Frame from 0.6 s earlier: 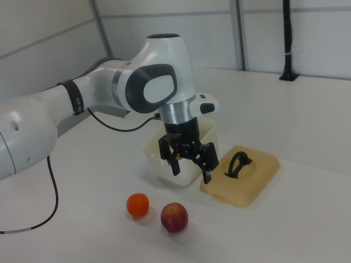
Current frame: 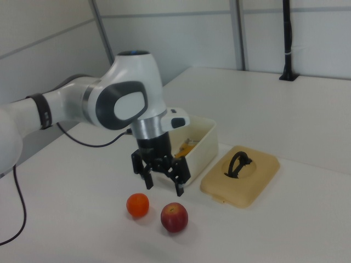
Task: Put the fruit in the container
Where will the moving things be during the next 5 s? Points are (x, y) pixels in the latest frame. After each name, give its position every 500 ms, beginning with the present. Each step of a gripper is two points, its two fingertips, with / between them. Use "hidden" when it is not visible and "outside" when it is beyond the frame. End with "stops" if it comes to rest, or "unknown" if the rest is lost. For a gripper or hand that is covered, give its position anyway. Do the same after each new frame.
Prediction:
red apple: (174, 218) (174, 218) (174, 218) (180, 192) (185, 166) (185, 161) (183, 161) stops
gripper: (181, 194)/(153, 188) (173, 206)/(146, 201) (182, 215)/(157, 211) (185, 216)/(162, 214) (197, 172)/(174, 170) (190, 140)/(170, 137) (185, 141)/(164, 138) (169, 161)/(145, 158) (152, 190)/(129, 187) (145, 199)/(122, 197) (147, 206)/(124, 205)

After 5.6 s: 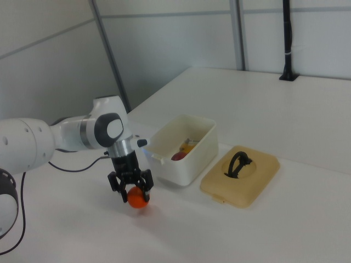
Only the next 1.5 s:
orange: (138, 197) (146, 184) (154, 171) (162, 158)
gripper: (147, 201)/(128, 201) (160, 154)/(141, 153) (178, 149)/(160, 147) (173, 147)/(151, 144)

